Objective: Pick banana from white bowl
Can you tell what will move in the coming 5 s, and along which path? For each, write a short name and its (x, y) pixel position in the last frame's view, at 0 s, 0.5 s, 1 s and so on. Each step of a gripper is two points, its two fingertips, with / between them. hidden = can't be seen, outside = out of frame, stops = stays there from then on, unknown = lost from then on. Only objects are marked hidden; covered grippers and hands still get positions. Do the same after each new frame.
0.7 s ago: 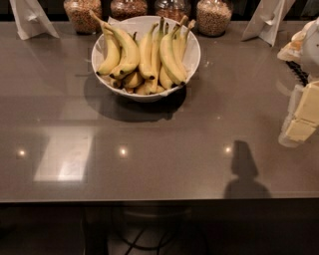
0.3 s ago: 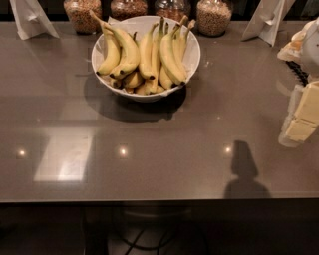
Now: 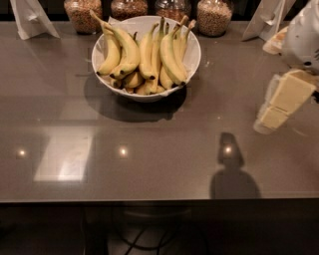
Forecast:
robot gripper: (263, 131)/(260, 127) (225, 109)/(223, 105) (200, 95)/(199, 91) (187, 89)/(186, 85) (172, 80)/(174, 76) (156, 70)/(164, 65) (149, 66)/(164, 58) (151, 65)/(171, 57) (156, 65)/(175, 57) (160, 65)/(176, 58) (161, 64)/(175, 58)

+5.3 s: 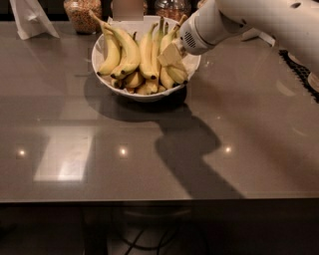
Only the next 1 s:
robot gripper: (161, 63)/(175, 57) (162, 58)/(176, 53) (162, 53)/(176, 48)

